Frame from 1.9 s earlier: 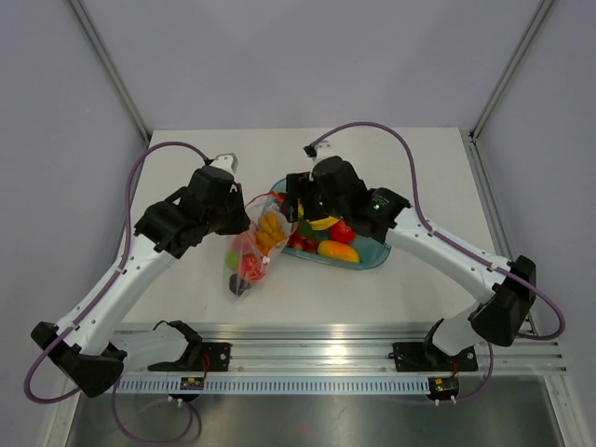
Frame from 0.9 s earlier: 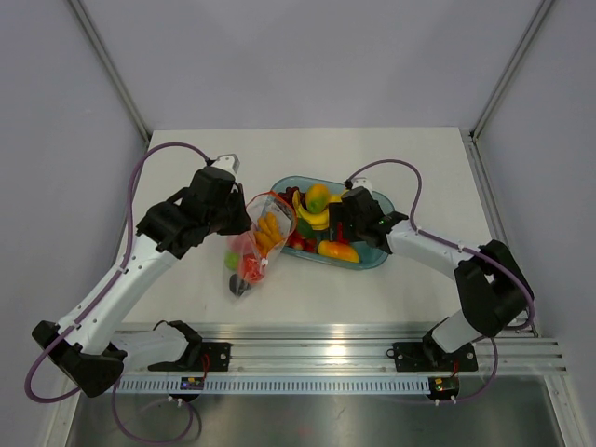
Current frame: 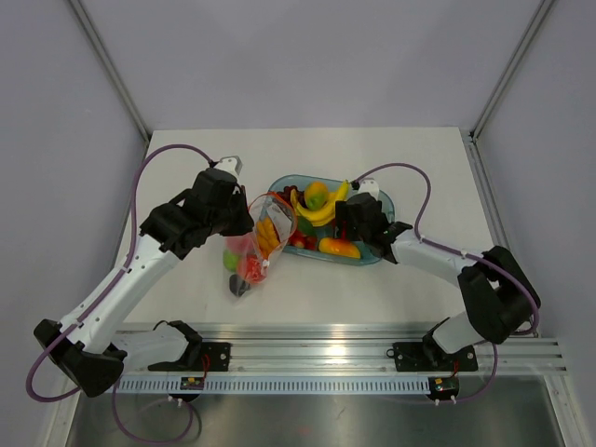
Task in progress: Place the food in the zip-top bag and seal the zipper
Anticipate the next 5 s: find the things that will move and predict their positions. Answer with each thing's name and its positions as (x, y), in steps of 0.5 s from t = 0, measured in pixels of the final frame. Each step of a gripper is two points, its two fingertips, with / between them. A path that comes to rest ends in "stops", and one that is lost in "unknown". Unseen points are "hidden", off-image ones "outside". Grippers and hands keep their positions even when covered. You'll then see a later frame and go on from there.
red apple: (345, 228) (352, 208) (291, 214) (267, 231) (264, 251) stops
orange-yellow mango: (339, 249) (339, 249) (339, 249) (339, 249) (339, 249) (339, 249) (339, 249) (334, 243) (333, 242) (330, 241) (328, 240)
yellow banana bunch: (319, 207) (322, 215) (326, 219) (330, 222) (334, 223) (337, 223) (335, 222) (329, 215) (329, 214) (325, 212) (324, 211)
robot's right gripper: (337, 226)/(360, 226) (345, 211)/(370, 211) (285, 214)/(308, 206) (253, 239)/(278, 226) (303, 212)/(330, 204) (352, 233)/(378, 234) (337, 252)/(363, 247) (337, 250)/(351, 247) (340, 240)/(353, 237) (329, 248)/(350, 242) (325, 247)/(340, 242)

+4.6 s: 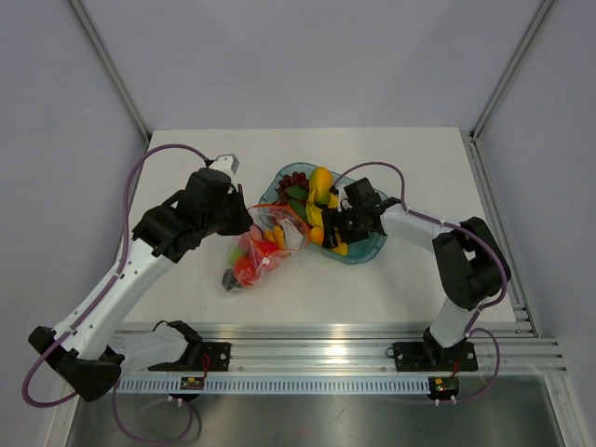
knobbly orange ginger root: (271, 242) (271, 242) (271, 242) (271, 242) (271, 242) hidden hidden hidden hidden hidden (288, 263)
red apple: (264, 251) (264, 251) (264, 251) (264, 251) (264, 251) (264, 250) (264, 250) (264, 249) (264, 246) (266, 238) (261, 243)
orange-yellow mango: (329, 240) (328, 239) (333, 236) (328, 216) (294, 220) (271, 227) (272, 231) (272, 230) (270, 225) (276, 219) (290, 229)
yellow banana bunch: (324, 211) (324, 211) (331, 217) (339, 219) stops
robot's left gripper: (252, 220)/(252, 220) (252, 220)/(252, 220) (252, 220)/(252, 220) (252, 220)/(252, 220) (253, 220)/(253, 220) (253, 220)/(253, 220) (253, 221)/(253, 221) (251, 221)/(251, 221) (245, 219)/(245, 219) (263, 212)/(263, 212) (271, 207)/(271, 207)
robot's right gripper: (325, 247)/(344, 242) (328, 247)/(342, 243) (336, 244)/(351, 239) (340, 222)/(355, 217) (300, 230)/(313, 221) (266, 233)/(287, 220) (292, 217)/(313, 207) (301, 233)/(315, 228) (295, 232)/(295, 232) (271, 227)/(271, 227) (278, 240)/(278, 240)

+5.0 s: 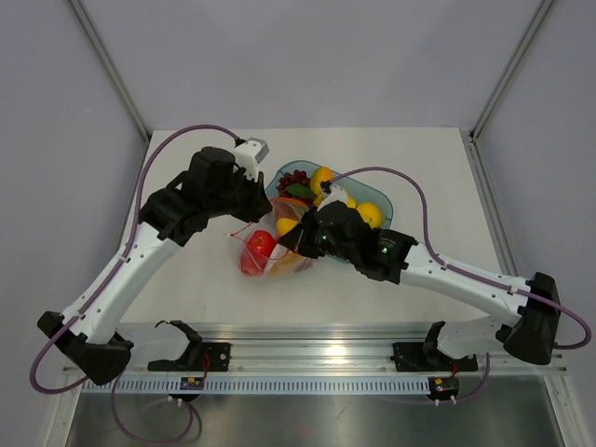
clear zip-top bag with orange zipper: (274, 240) (290, 243) (293, 245) (293, 245) (292, 245) (292, 246) (291, 246) (291, 246) (294, 250) (300, 252) (300, 252)
knobbly orange ginger root: (288, 263) (302, 266) (303, 266) (303, 268) (302, 269) stops
red apple: (261, 244) (274, 247) (276, 245) (275, 246) (275, 247) (275, 247) (274, 247) (275, 248) (279, 249) stops
orange-yellow mango: (292, 230) (307, 230) (313, 232) (313, 233) (312, 234) (312, 235) (312, 236) (311, 237) (315, 239) (319, 243) (319, 244)
robot's left gripper: (272, 207)/(272, 207) (276, 198)/(304, 210) (226, 207)/(254, 218) (233, 219)/(256, 230) (251, 227)/(260, 233) (259, 231)/(261, 233) (256, 232)/(268, 239) (262, 233)/(262, 233) (265, 233)/(265, 233) stops
robot's right gripper: (281, 240)/(281, 240) (304, 229)/(304, 229) (304, 226)/(304, 226) (302, 230)/(302, 230) (301, 231)/(301, 231) (300, 232)/(300, 232) (300, 232)/(300, 232) (297, 231)/(308, 234) (292, 224)/(302, 211) (260, 230)/(265, 212) (258, 225)/(260, 217)

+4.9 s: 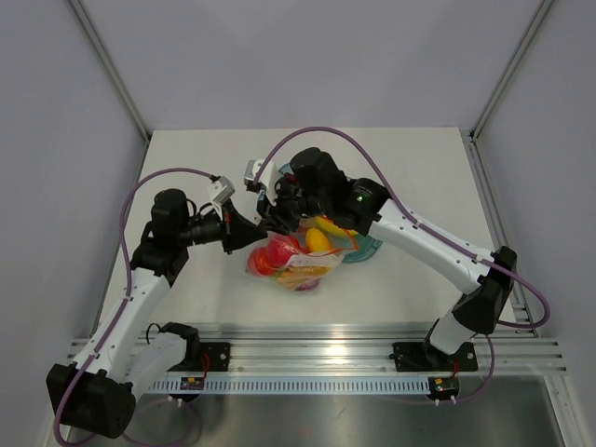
robot's right gripper: (259, 227)/(261, 217) (260, 217)/(261, 216) (260, 217)/(260, 217) (261, 218)/(261, 218) (275, 222)/(275, 222) (280, 226)/(280, 226) (277, 227)/(277, 227) (274, 226)/(274, 226) (270, 229)/(272, 222) (267, 227)/(269, 222) (266, 225)/(267, 223)

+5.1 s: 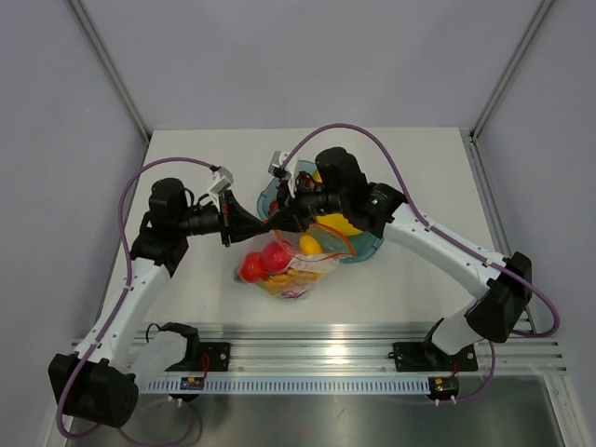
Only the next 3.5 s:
clear zip-top bag with orange zipper: (293, 258) (285, 257) (266, 241) (244, 223) (220, 214) (201, 207) (223, 214) (224, 214)
knobbly orange ginger root: (291, 277) (281, 276) (257, 261) (233, 242) (208, 231) (189, 219) (215, 210) (215, 210)
red apple: (277, 256) (273, 252) (259, 236) (239, 218) (218, 210) (203, 199) (236, 202) (237, 203)
orange-yellow mango: (313, 249) (308, 251) (290, 249) (268, 234) (241, 233) (218, 226) (237, 231) (241, 229)
robot's left gripper: (270, 227)/(270, 227) (265, 222)/(265, 222) (245, 198)/(245, 198) (223, 178)/(223, 178) (199, 164)/(199, 164) (173, 140)/(191, 138) (171, 143)/(205, 138) (192, 205)/(224, 201)
robot's right gripper: (267, 225)/(267, 223) (274, 230)/(275, 228) (290, 239)/(291, 237) (303, 257)/(304, 255) (257, 266)/(258, 264) (215, 247)/(223, 236) (252, 218)/(280, 206) (311, 203)/(346, 198)

